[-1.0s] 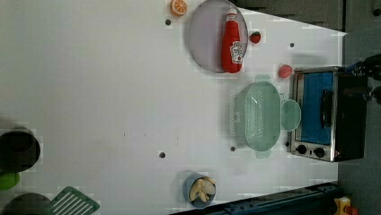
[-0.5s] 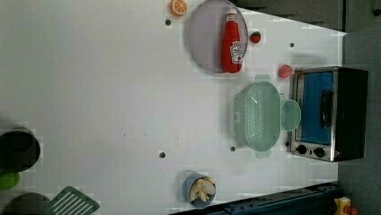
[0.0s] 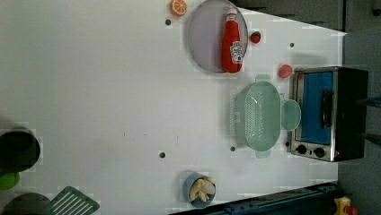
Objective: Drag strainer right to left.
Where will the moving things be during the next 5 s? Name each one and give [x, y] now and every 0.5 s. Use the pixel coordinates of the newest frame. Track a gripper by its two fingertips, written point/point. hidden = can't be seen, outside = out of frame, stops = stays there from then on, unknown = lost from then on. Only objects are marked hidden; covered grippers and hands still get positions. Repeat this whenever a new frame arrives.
green oval strainer: [258, 116] [258, 116] [255, 116] [252, 116] [247, 116] [231, 114] [213, 117] [196, 115] [177, 114] [156, 113] [148, 118]
black robot gripper: [356, 103]/[361, 136] [262, 116]/[271, 141] [253, 113]/[260, 138] [245, 109]/[249, 134] [234, 107]/[237, 131] [214, 105]/[217, 131] [191, 107]/[194, 134] [175, 106]/[178, 136] [154, 102]/[156, 132] [130, 104]/[134, 136] [121, 109]/[126, 140]

